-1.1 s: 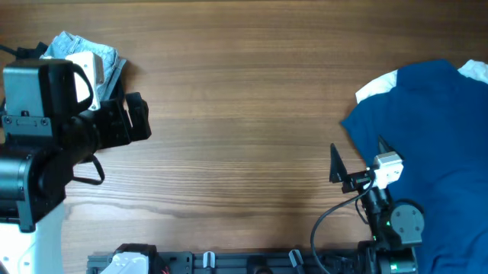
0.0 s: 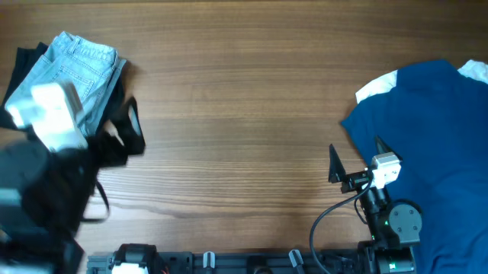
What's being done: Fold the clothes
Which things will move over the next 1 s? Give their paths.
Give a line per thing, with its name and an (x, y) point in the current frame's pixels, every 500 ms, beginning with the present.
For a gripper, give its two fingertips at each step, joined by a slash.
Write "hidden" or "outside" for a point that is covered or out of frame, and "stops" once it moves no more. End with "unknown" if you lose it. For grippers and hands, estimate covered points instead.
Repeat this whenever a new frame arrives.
robot's left gripper: (78, 103)/(133, 96) (116, 144)/(159, 142) (130, 146)/(168, 145)

